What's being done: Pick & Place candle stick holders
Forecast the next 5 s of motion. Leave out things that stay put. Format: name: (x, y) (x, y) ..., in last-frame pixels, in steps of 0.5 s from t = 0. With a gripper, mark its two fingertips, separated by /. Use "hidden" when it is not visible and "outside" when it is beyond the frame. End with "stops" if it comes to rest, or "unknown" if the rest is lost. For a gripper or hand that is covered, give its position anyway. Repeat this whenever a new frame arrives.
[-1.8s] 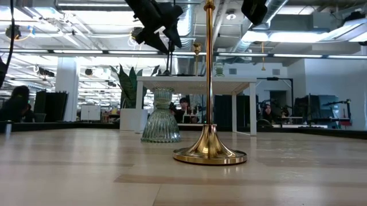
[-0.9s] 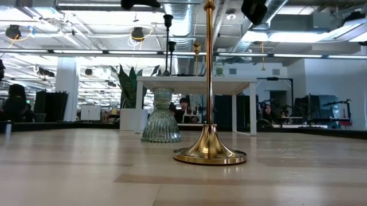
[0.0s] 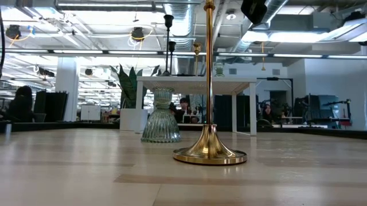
tall brass candlestick: (210, 83) (210, 83) (210, 83) (210, 83) (210, 83) (210, 83) (210, 83) (197, 82) (228, 61) (216, 18) (198, 14)
robot's right gripper: outside outside outside outside (266, 4)/(266, 4) (236, 55)/(236, 58) (202, 18)/(207, 61) (189, 28)/(192, 42) (197, 19)/(197, 20) outside outside

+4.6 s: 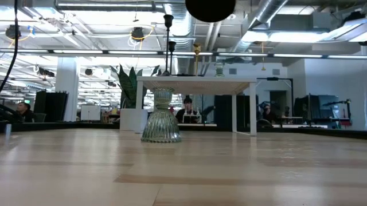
tall brass candlestick: (210, 9) (194, 15) (197, 28) (195, 42) (196, 45) (198, 46) stops
robot's right gripper: outside outside (194, 7)/(194, 7) (187, 36)/(187, 36) (190, 40)/(190, 40) (191, 42)/(191, 42) (192, 43)/(192, 43) (191, 42)/(191, 42) (190, 41)/(190, 41) (190, 40)/(191, 43) (196, 38)/(201, 46)

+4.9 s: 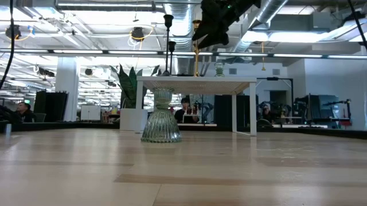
ribbed glass candle holder: (161, 115) (161, 115) (161, 115) (161, 115) (161, 115) (162, 115) (165, 115) (169, 116) (169, 116) (169, 116) (186, 93)
robot's left gripper: outside outside outside (116, 32)/(116, 32) (128, 83)/(128, 83) (147, 114)/(152, 112) (153, 119)/(165, 110) (161, 110)/(172, 103) (168, 104)/(181, 98) (170, 104)/(181, 98) (172, 102)/(179, 99)
robot's right gripper: (193, 40)/(197, 47) (210, 8)/(211, 18) outside outside outside outside stops

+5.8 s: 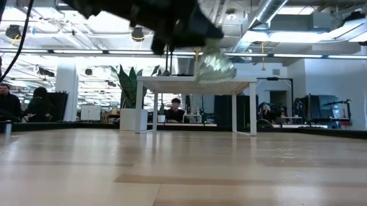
ribbed glass candle holder: (214, 57) (223, 45) (224, 41) (220, 46) (225, 33) (225, 6) (205, 4) (195, 6) (186, 7) (181, 7) (186, 5)
robot's left gripper: (213, 43)/(221, 37) (229, 14)/(238, 7) (221, 32)/(229, 28) (217, 38)/(224, 35) (225, 31)/(233, 27) outside outside outside outside outside outside

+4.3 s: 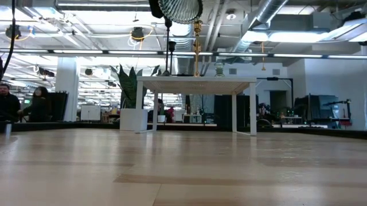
ribbed glass candle holder: (181, 7) (183, 6) (181, 4) (172, 2) (175, 3) (175, 6) (188, 10) (222, 14) (232, 33) (231, 51) (228, 61)
robot's right gripper: outside outside outside outside outside outside outside outside (238, 19)/(238, 19) (235, 44)/(235, 44) (232, 52)/(232, 52)

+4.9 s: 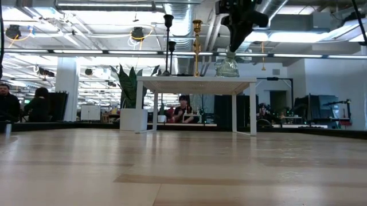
robot's right gripper: (232, 51)/(232, 51) (229, 51)/(229, 51) (227, 58)/(227, 58) (228, 60)/(226, 59) (228, 57)/(223, 56) (225, 28)/(222, 29) outside outside outside outside outside

